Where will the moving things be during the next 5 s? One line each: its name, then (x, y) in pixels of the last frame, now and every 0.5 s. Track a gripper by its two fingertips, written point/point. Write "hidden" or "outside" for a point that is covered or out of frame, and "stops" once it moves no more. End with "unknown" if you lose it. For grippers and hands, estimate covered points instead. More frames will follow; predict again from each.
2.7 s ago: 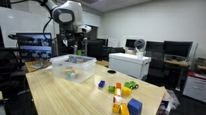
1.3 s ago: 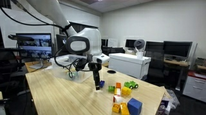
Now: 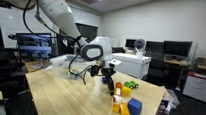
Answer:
green brick: (110, 91) (110, 87) (102, 59) (82, 56) (78, 70) stops
orange brick: (119, 86) (119, 86) (119, 86) (119, 86) (119, 86) (119, 86) (119, 86) (118, 86) (118, 86) (116, 84) (108, 73)
gripper: (112, 95)/(110, 89) (113, 91)/(111, 86) (105, 62)/(103, 59) (83, 57)/(80, 54) (87, 60)/(84, 56) (100, 71)/(98, 65) (112, 85)/(110, 77) (120, 91)/(118, 83) (126, 91)/(123, 84) (121, 90)/(118, 83) (120, 92)/(118, 88)

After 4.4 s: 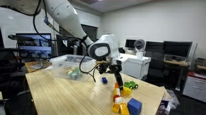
orange brick: (117, 86) (109, 75) (101, 64) (92, 57) (78, 65) (64, 73) stops
gripper: (121, 90)/(119, 83) (120, 92)/(118, 88) (117, 71)/(115, 68) (90, 59)/(88, 57) (80, 61)/(77, 57) (93, 65)/(90, 59) (99, 79)/(96, 72) (106, 85)/(104, 79) (110, 80)/(107, 75) (108, 84)/(105, 78) (107, 85)/(106, 80)

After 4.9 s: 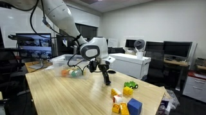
small blue brick: (107, 82) (103, 68) (94, 57) (75, 67) (68, 74) stops
gripper: (107, 85)/(105, 80) (109, 77)/(107, 73) (96, 55)/(93, 51) (81, 54)/(76, 50) (96, 59)/(93, 54) (107, 87)/(106, 78) (120, 91)/(118, 83) (121, 94)/(120, 86) (119, 85)/(120, 77) (111, 92)/(115, 85) (113, 99)/(118, 91)

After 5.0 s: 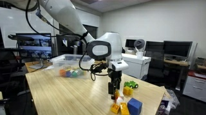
yellow and white brick: (119, 94) (122, 95) (122, 95) (122, 95) (122, 95) (122, 95) (122, 95) (122, 95) (121, 95) (119, 96) (117, 98)
red and white brick: (119, 100) (121, 101) (121, 101) (121, 101) (121, 102) (122, 102) (122, 102) (123, 102) (123, 102) (123, 104) (124, 107)
long amber brick: (124, 109) (124, 109) (124, 110) (124, 110) (124, 110) (124, 110) (124, 110) (124, 110) (124, 110) (124, 112) (124, 113)
gripper: (113, 99)/(118, 91) (117, 99)/(120, 93) (116, 92)/(116, 91) (116, 82)/(116, 80) (122, 91)/(124, 84) (120, 98)/(121, 90) (123, 99)/(122, 91) (125, 97)/(123, 92) (123, 93)/(123, 92) (122, 95)/(121, 91) (120, 99)/(118, 91)

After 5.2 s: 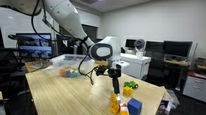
yellow and white brick: (116, 98) (110, 92) (111, 92) (111, 92) (111, 91) (111, 91) (111, 91) (111, 91) (111, 91) (112, 91) (113, 91)
gripper: (117, 98)/(116, 91) (111, 89)/(110, 83) (111, 81)/(110, 75) (109, 100)/(110, 91) (111, 95)/(111, 87) (109, 90)/(107, 83) (102, 88)/(98, 80) (105, 90)/(99, 82) (111, 92)/(101, 85) (122, 91)/(108, 88) (123, 95)/(109, 94)

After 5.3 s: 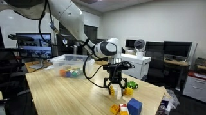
yellow and white brick: (114, 90) (116, 89) stops
gripper: (122, 96)/(111, 95) (120, 91)/(116, 91) (122, 77)/(119, 77) (124, 82)/(114, 83) (129, 82)/(115, 84) (126, 82)/(114, 84) (122, 83)/(109, 83) (123, 79)/(110, 78) (124, 82)/(111, 80) (123, 84)/(110, 83) (124, 86)/(111, 84)

